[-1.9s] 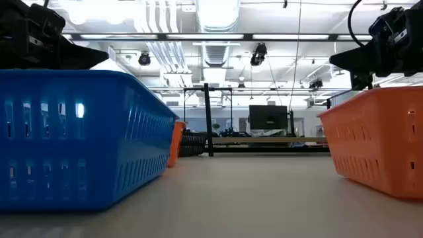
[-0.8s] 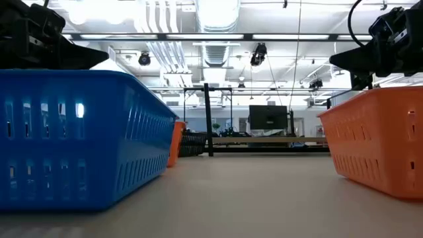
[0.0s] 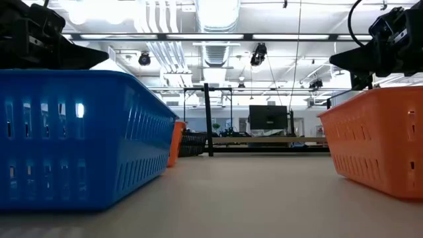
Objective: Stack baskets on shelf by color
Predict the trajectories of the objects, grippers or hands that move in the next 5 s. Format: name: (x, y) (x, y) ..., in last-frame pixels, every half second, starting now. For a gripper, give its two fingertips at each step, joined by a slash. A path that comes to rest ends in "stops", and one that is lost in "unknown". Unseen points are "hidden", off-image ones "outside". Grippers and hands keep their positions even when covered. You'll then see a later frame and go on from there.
black plastic basket: hidden hidden hidden hidden hidden hidden hidden hidden hidden (311, 118) (251, 105)
robot's right gripper: (331, 80)/(330, 81) (331, 81)/(330, 81) (330, 74)/(330, 74) (334, 30)/(334, 30) (303, 53)/(302, 53) (313, 78)/(318, 84) (367, 130)/(373, 130) (360, 133)/(365, 134) (363, 158)/(363, 157) (283, 98)/(283, 98) (240, 100)/(240, 100)

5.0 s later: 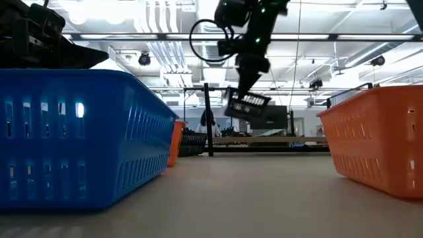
black plastic basket: (247, 104) (238, 122) (235, 124) stops
orange plastic basket: (394, 141) (394, 141) (394, 141) (394, 141) (394, 141) (384, 136) (362, 126) (340, 115) (338, 97) (342, 82) (298, 93)
robot's right gripper: (238, 101)/(238, 101) (231, 121)/(231, 121) (227, 119)/(227, 118) (237, 99)/(238, 98) (303, 82)/(300, 85) (407, 27)/(405, 62) (306, 106)/(334, 121) (307, 155)/(325, 162) (301, 38)/(300, 39) (343, 85)/(343, 85) (294, 91)/(294, 91)

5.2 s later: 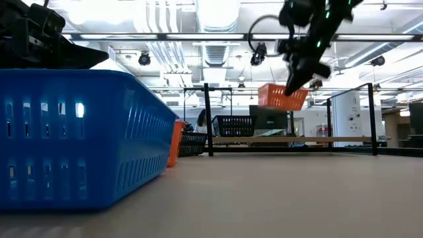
orange plastic basket: (283, 97) (278, 126) stops
blue plastic basket: (74, 139) (74, 139) (74, 139) (74, 139) (74, 139) (74, 139) (74, 139) (74, 139) (74, 139) (217, 73) (319, 56)
robot's right gripper: (285, 100)/(284, 100) (277, 130)/(277, 130) (276, 121)/(276, 121) (277, 125)/(277, 125) (275, 116)/(275, 116) (294, 107)/(294, 111) (221, 54)/(219, 70) (85, 9)/(109, 57) (1, 161)/(53, 157) (249, 85)/(249, 85) (332, 64)/(332, 64)

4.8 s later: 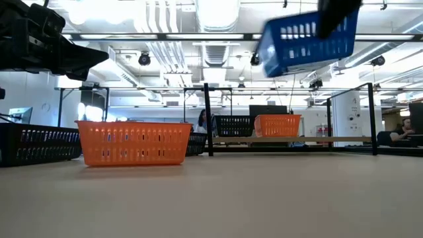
blue plastic basket: (308, 41) (329, 78) (328, 113) (325, 124) stops
robot's right gripper: (317, 53)/(317, 53) (331, 87)/(331, 87) (334, 118)/(334, 118) (332, 130)/(332, 130) (331, 124)/(328, 122) (306, 106)/(307, 105) (249, 78)/(249, 80) (190, 77)/(190, 80) (297, 50)/(294, 51) outside outside

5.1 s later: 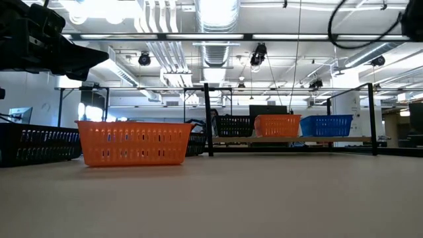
orange plastic basket: hidden hidden hidden hidden (416, 127) (332, 76) (293, 76) (280, 100) (274, 113) (275, 120) (276, 123)
robot's right gripper: outside outside outside outside outside (316, 88)/(316, 88) (274, 88)/(274, 88) (267, 112)/(267, 112) (262, 117)/(262, 117) (266, 103)/(263, 102) (276, 119)/(272, 119)

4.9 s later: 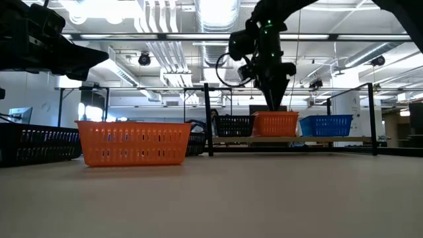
black plastic basket: (177, 143) (177, 143) (177, 143) (177, 143) (177, 143) (177, 143) (177, 143) (177, 143) (167, 138) (162, 92) (223, 8)
robot's left gripper: (106, 58)/(106, 58) (106, 58)/(106, 58) (106, 58)/(106, 58) (106, 58)/(106, 58) (106, 58)/(106, 58) (106, 55)/(106, 55) (124, 49)/(124, 49) (149, 106)/(148, 107) (152, 139)/(150, 142) (137, 81)/(137, 81) (230, 8)/(230, 8)
robot's right gripper: (275, 115)/(271, 114) (276, 125)/(276, 125) (283, 123)/(282, 123) (288, 122)/(286, 122) (272, 75)/(272, 77) (291, 99)/(289, 101) (291, 122)/(291, 123) (284, 126)/(284, 127) (298, 124)/(296, 125) (305, 128)/(302, 128) (304, 127)/(302, 127)

